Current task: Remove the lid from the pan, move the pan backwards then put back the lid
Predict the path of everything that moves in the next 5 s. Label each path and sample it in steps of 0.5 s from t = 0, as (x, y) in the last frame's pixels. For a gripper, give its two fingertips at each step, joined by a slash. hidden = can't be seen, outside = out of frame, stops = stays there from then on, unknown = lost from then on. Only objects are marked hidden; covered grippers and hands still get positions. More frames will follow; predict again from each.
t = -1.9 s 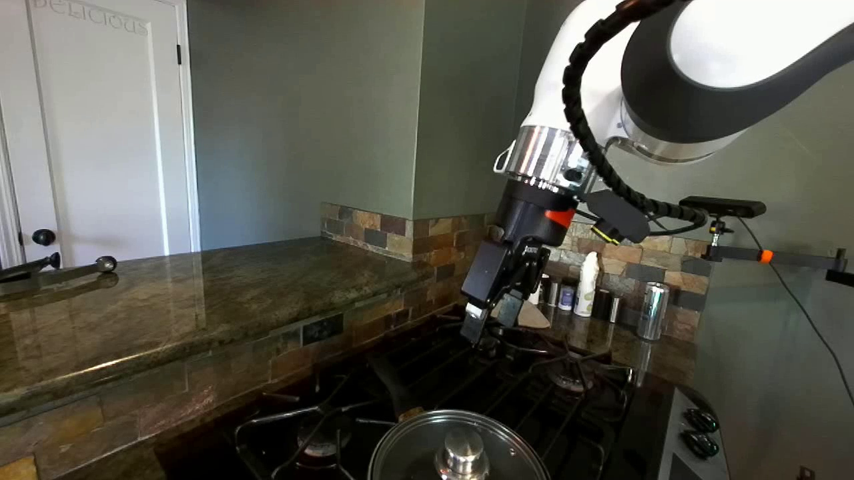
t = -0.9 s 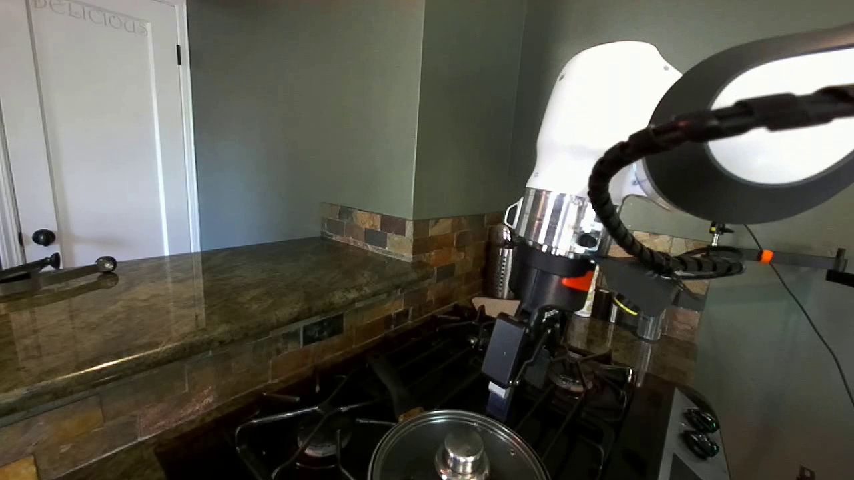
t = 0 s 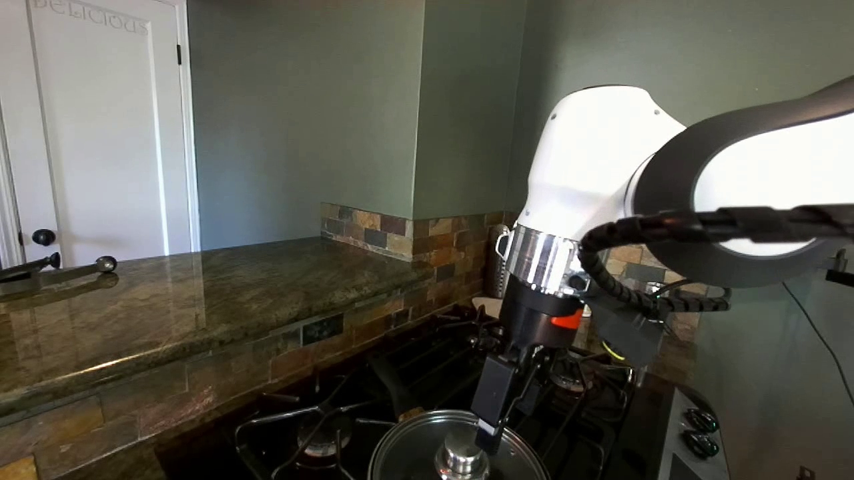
glass lid with metal knob: (459, 473) (459, 473) (459, 473) (459, 473) (456, 473) (455, 466) (456, 447) (468, 415) (489, 386) (510, 369) (521, 372)
gripper: (522, 410)/(488, 447) (501, 416)/(466, 456) (485, 423)/(453, 463) (469, 437)/(451, 461) (468, 436)/(450, 460) (466, 424)/(448, 445) (465, 412)/(446, 432) (479, 380)/(460, 393) (500, 345)/(482, 350) (521, 341)/(502, 343) (533, 346)/(513, 347)

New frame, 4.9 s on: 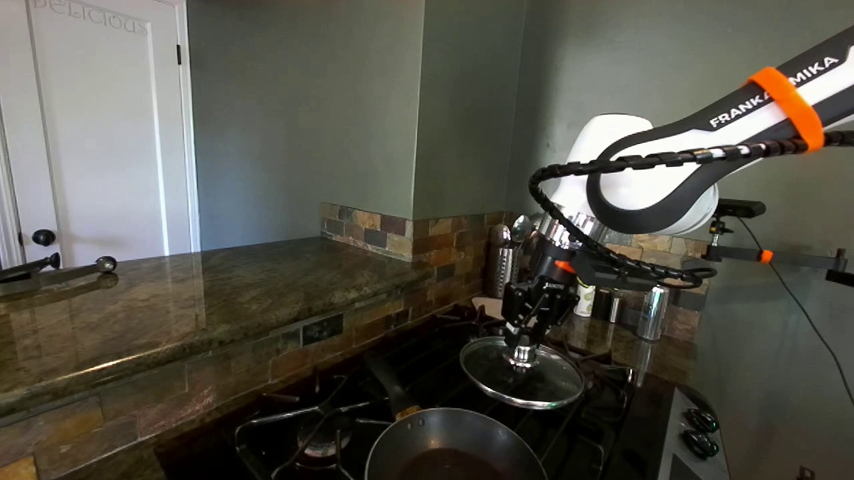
glass lid with metal knob: (522, 372) (518, 373) (514, 385) (510, 397) stops
gripper: (532, 345)/(512, 346) (529, 350)/(508, 350) (522, 362)/(500, 361) (521, 372)/(499, 372) (522, 375)/(494, 374) (523, 356)/(480, 352) (499, 363)/(455, 365) (469, 368)/(425, 377) (448, 375)/(406, 391) (441, 382)/(400, 402) (433, 385)/(392, 406)

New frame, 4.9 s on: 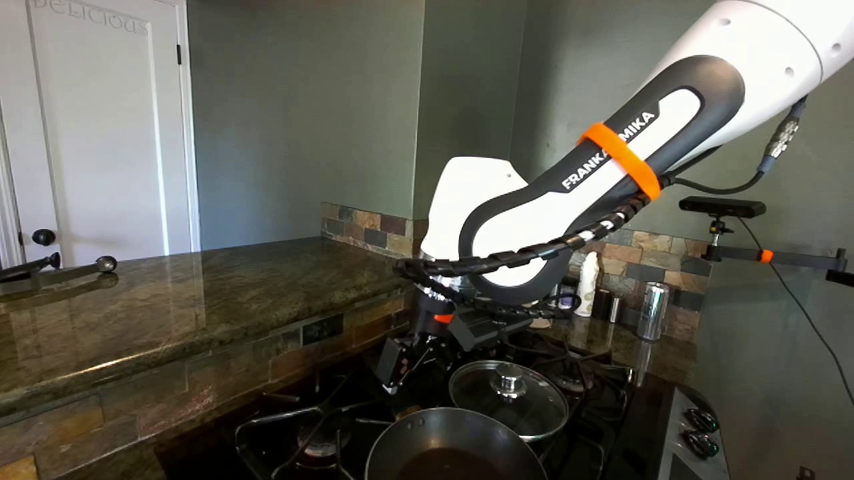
dark frying pan: (452, 467) (452, 467) (452, 467) (452, 466) (450, 464) (443, 448) (416, 439) (394, 434) stops
gripper: (434, 385)/(393, 405) (420, 388)/(378, 407) (410, 397)/(370, 417) (397, 402)/(380, 410) (400, 400)/(383, 407) (415, 384)/(398, 387) (420, 377)/(402, 377) (416, 365)/(398, 362) (416, 365)/(398, 361) (416, 365)/(398, 361) (426, 368)/(381, 363)

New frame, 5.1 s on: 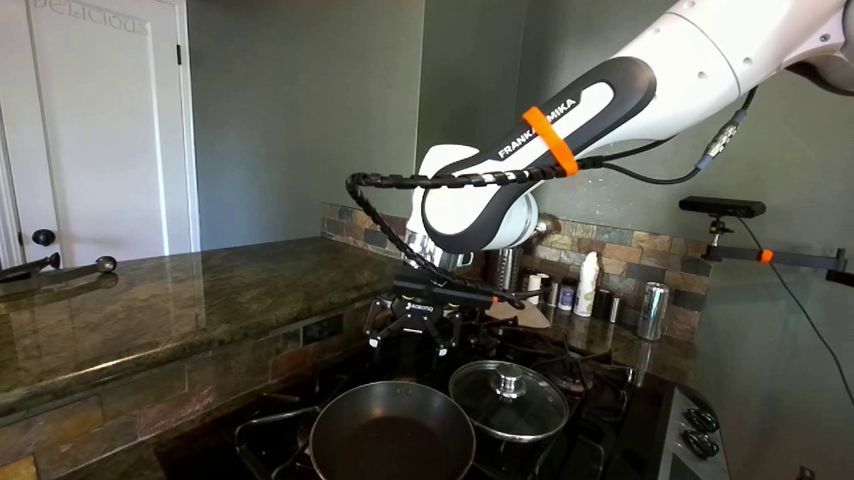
dark frying pan: (392, 433) (392, 433) (392, 433) (389, 433) (379, 425) (358, 405) (339, 395) stops
gripper: (430, 367)/(379, 362) (440, 371)/(388, 370) (443, 383)/(397, 382) (435, 389)/(408, 388) (435, 385)/(410, 382) (422, 371)/(399, 365) (406, 367)/(385, 359) (403, 363)/(371, 352) (411, 351)/(367, 335) (443, 327)/(394, 318) (491, 318)/(442, 314)

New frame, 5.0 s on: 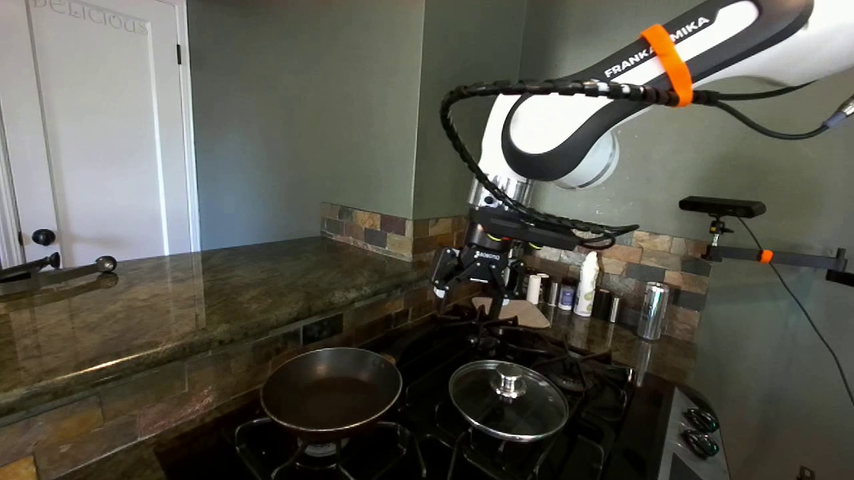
glass lid with metal knob: (508, 400) (508, 400) (508, 400) (508, 400) (508, 400) (508, 400) (508, 400) (505, 399) (501, 382) (485, 360) (449, 345)
gripper: (491, 318)/(442, 314) (541, 331)/(504, 336) (536, 339)/(502, 348) (542, 350)/(507, 361) (541, 357)/(507, 369) (536, 367)/(502, 380) (525, 377)/(499, 387) (516, 377)/(498, 385) (513, 368)/(495, 375) (501, 332)/(484, 337) (463, 325)/(444, 329)

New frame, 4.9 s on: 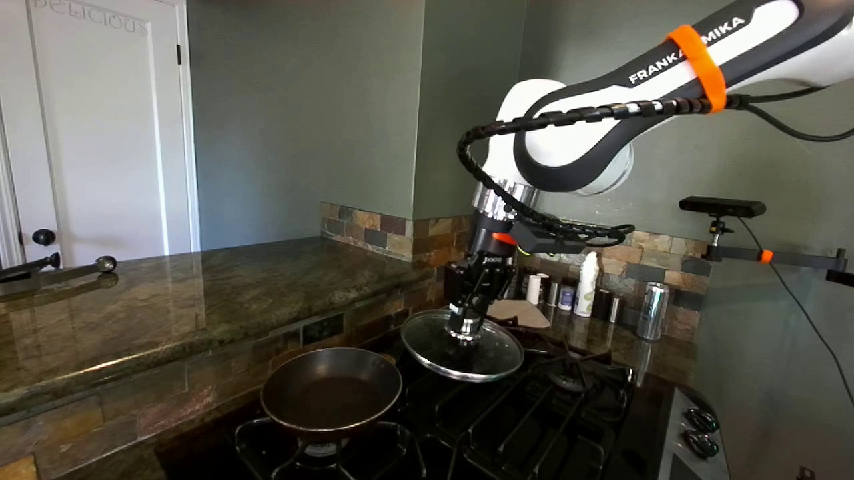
glass lid with metal knob: (462, 344) (415, 350) (375, 358) (346, 366) (336, 372) (330, 377) (329, 381) (330, 383) stops
gripper: (476, 324)/(457, 328) (431, 327)/(411, 331) (388, 334)/(366, 341) (362, 341)/(339, 350) (349, 348)/(325, 358) (346, 352)/(322, 362) (352, 355)/(329, 366) (351, 358)/(328, 369) (347, 358)/(323, 369) (351, 354)/(319, 369) (358, 332)/(311, 349)

